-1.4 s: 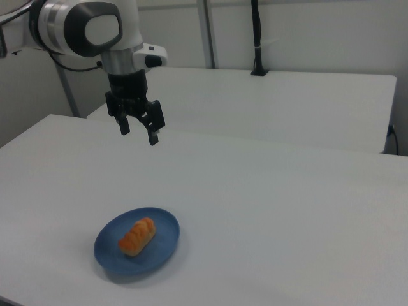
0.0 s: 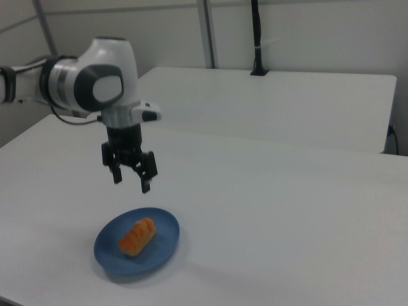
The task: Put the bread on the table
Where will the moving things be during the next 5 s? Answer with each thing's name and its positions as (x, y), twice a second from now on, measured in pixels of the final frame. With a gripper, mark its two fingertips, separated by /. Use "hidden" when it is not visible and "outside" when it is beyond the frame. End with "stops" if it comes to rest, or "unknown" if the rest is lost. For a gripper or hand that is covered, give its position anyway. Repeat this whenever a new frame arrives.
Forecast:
bread roll: (137, 237) (137, 237) (137, 237) (137, 234) (122, 193) (107, 151) (95, 154) (84, 163) (80, 166) stops
gripper: (146, 191)/(121, 183) (147, 228)/(125, 219) (148, 237)/(130, 232) (140, 235)/(137, 234) (137, 197)/(134, 196) (110, 148)/(107, 147) (78, 142)/(76, 142) (79, 162)/(77, 162) (85, 166)/(81, 165) (89, 166)/(73, 161) (94, 152)/(74, 145)

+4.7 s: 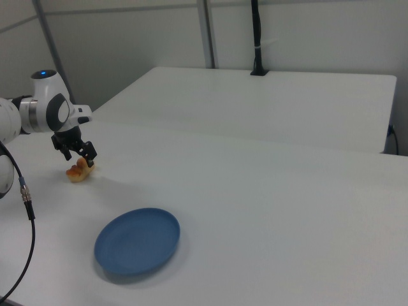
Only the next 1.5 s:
gripper: (91, 165)/(71, 159) (96, 144)/(76, 137) (117, 142)/(98, 133) (144, 159)/(125, 150)

